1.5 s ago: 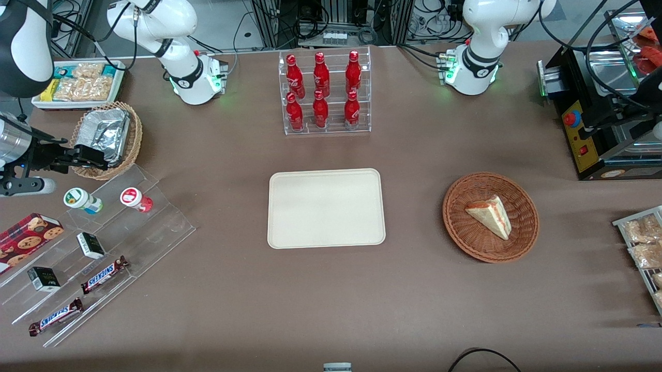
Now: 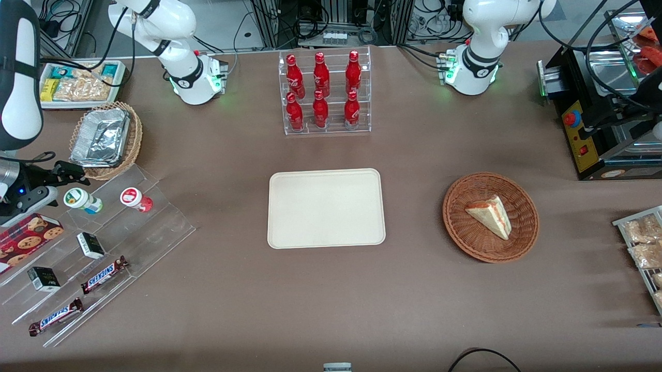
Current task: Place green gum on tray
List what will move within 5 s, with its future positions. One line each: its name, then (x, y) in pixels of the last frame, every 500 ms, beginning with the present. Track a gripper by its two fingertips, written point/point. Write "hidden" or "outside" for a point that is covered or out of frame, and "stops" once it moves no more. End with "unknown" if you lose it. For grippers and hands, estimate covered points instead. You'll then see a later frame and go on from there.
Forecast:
green gum container: (83, 200) (83, 200) (83, 200) (83, 200) (83, 200) (97, 200) (115, 199) (133, 199) (180, 192) hidden hidden
gripper: (57, 203)/(87, 184) (55, 209)/(82, 187) (58, 211)/(85, 188) (60, 208)/(88, 187) (62, 207)/(88, 186) (71, 204)/(87, 191) (70, 203)/(86, 189) (108, 200)/(125, 187) (163, 192)/(182, 182) (221, 183)/(240, 176) (266, 187)/(284, 183)

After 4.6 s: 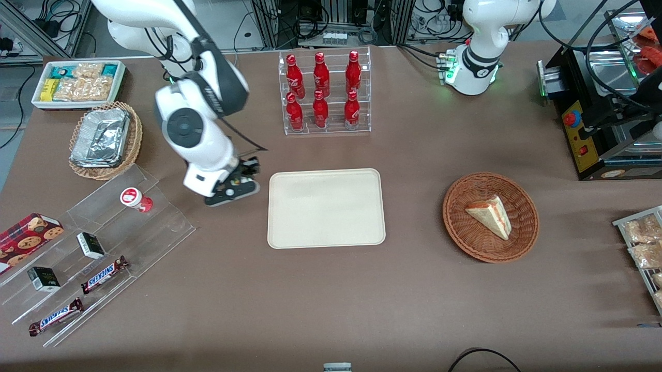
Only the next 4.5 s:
gripper: (235, 184)/(253, 178) (276, 190)/(295, 187) (311, 198)/(328, 197) (314, 202)/(331, 202) (312, 203)/(335, 203) (312, 205)/(339, 203) (299, 200)/(328, 196) (266, 197)/(296, 188) (213, 209)/(244, 197) (156, 208)/(189, 200)

